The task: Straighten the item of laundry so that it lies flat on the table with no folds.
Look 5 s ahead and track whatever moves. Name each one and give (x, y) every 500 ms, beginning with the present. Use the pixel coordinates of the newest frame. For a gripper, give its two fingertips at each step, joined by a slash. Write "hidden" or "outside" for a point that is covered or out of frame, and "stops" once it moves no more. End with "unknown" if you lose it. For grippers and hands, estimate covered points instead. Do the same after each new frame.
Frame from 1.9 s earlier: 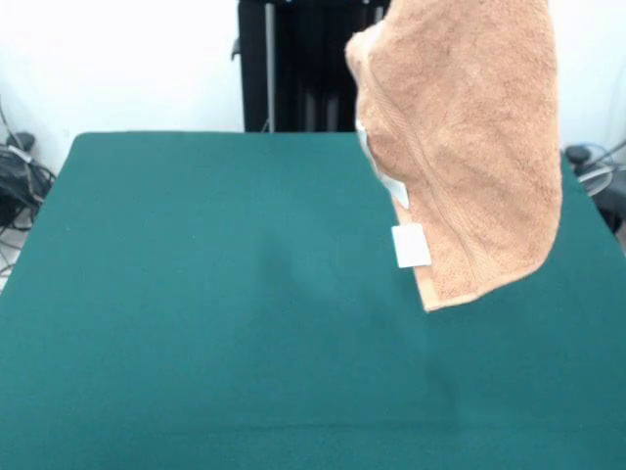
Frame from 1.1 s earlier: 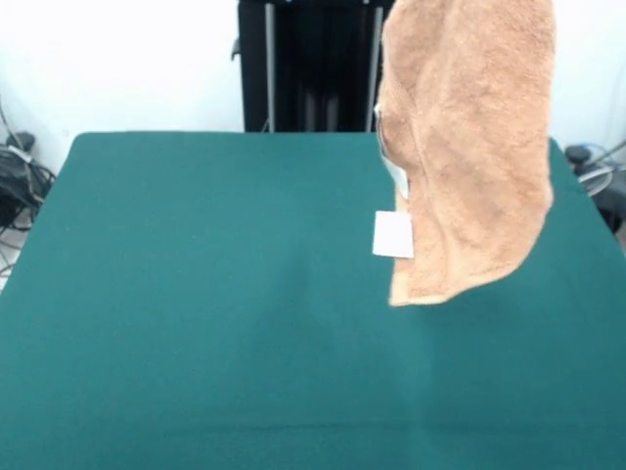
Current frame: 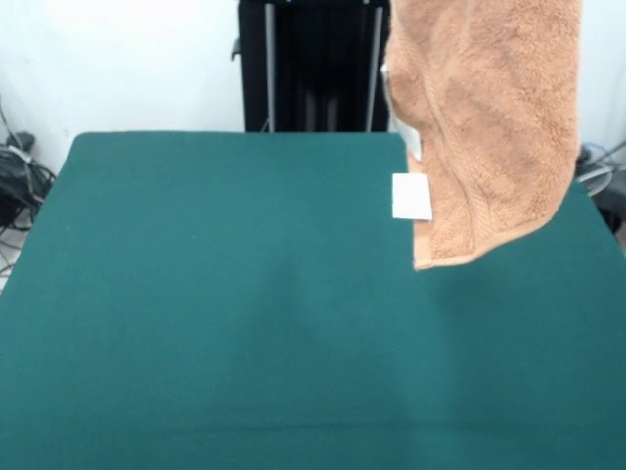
orange towel: (485, 67) (485, 69) (446, 59) (422, 59) (410, 48) (398, 36) (391, 24) (393, 11) (399, 7) (396, 8) (397, 15)

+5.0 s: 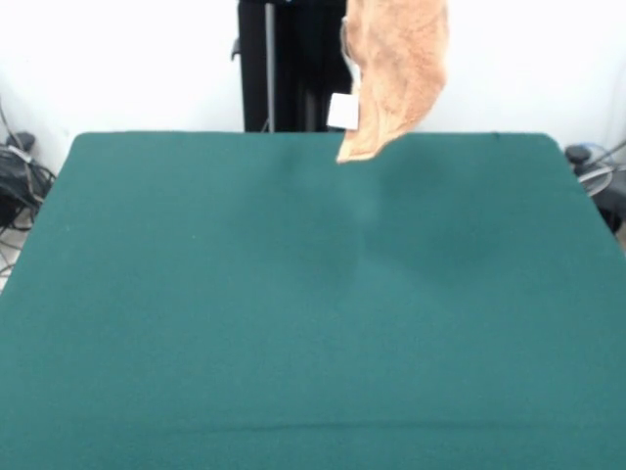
orange towel: (397, 15) (394, 26) (387, 44) (391, 52) (398, 49) (411, 57) (411, 104) (412, 129) (413, 146) (412, 153) (410, 139)
gripper: outside outside outside outside outside outside outside (388, 16)/(388, 16) (384, 49)/(384, 49) (385, 69)/(385, 69) (376, 46)/(376, 46)

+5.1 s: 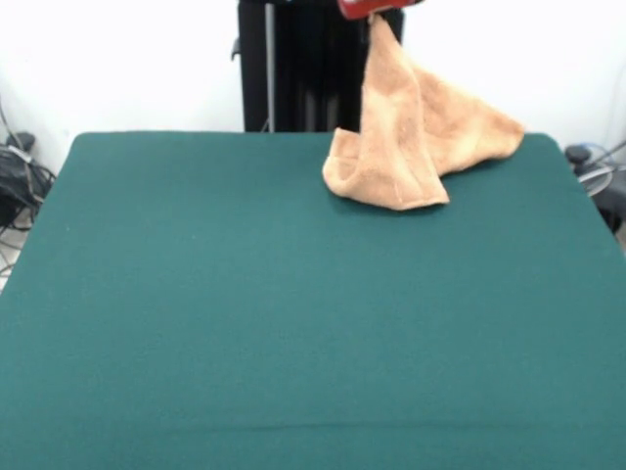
orange towel: (410, 135) (409, 130) (408, 139) (405, 155) (404, 163) (403, 167) (401, 168) (399, 168) (397, 170) (394, 172) (383, 189)
gripper: (375, 41)/(375, 41) (376, 25)/(376, 25) (374, 42)/(374, 42) (374, 99)/(374, 99) (370, 150)/(370, 150) (367, 170)/(367, 170) (360, 176)/(360, 176) (357, 180)/(357, 180) (354, 183)/(354, 183) (351, 189)/(351, 189) (349, 214)/(349, 214)

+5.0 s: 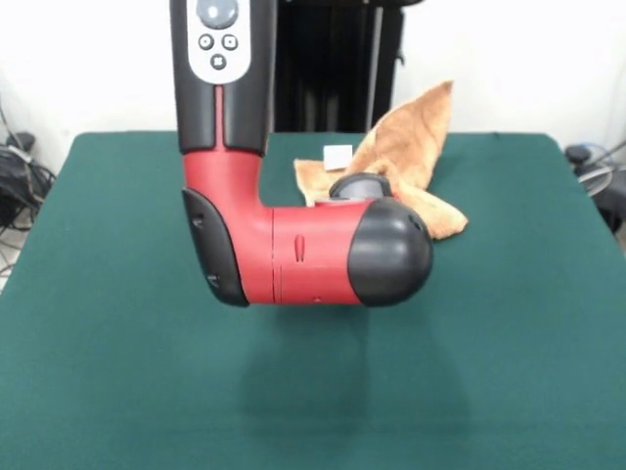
orange towel: (383, 189) (377, 209) (371, 226) (364, 245) (348, 279) (330, 299) (322, 310) (323, 321) (315, 335) (301, 356) (306, 364)
gripper: (349, 217)/(349, 217) (348, 249)/(348, 249) (348, 269)/(348, 269) (344, 291)/(344, 291) (334, 350)/(334, 350) (302, 369)/(302, 369) (294, 318)/(294, 318) (309, 265)/(309, 265) (310, 235)/(310, 235) (281, 207)/(281, 207) (299, 214)/(299, 214)

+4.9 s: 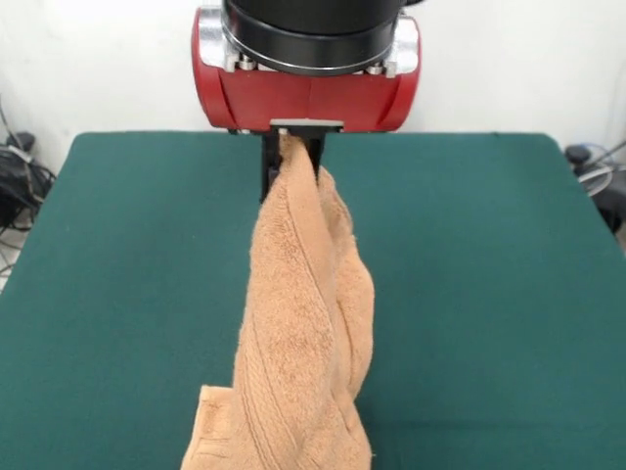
orange towel: (302, 360) (320, 380) (361, 318) (383, 223) (400, 142) (412, 102) (415, 96) (481, 132) (531, 162) (577, 185) (607, 208)
gripper: (289, 207)/(289, 207) (335, 230)/(335, 230) (387, 208)/(387, 208) (427, 14)/(427, 14) outside outside outside outside outside outside outside

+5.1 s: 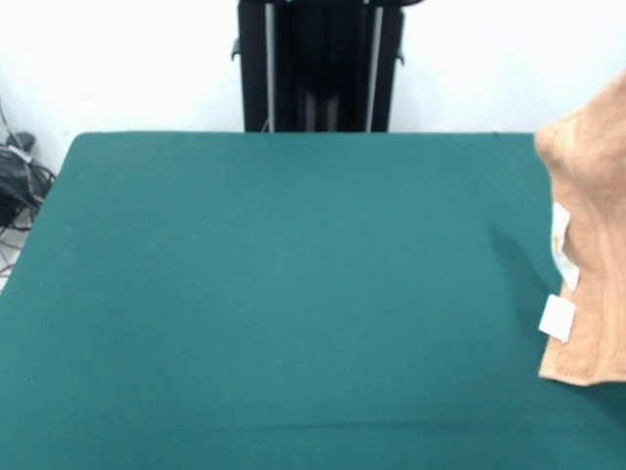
orange towel: (612, 213) (622, 211) (585, 194) (516, 175) (468, 191) (445, 205) (433, 211) (423, 216) (434, 210) (439, 194) (459, 175)
gripper: outside outside outside outside (485, 36)/(485, 36) (474, 39)/(474, 39) (459, 53)/(459, 53) (443, 60)/(443, 60) (460, 58)/(460, 58) (470, 36)/(470, 36) outside

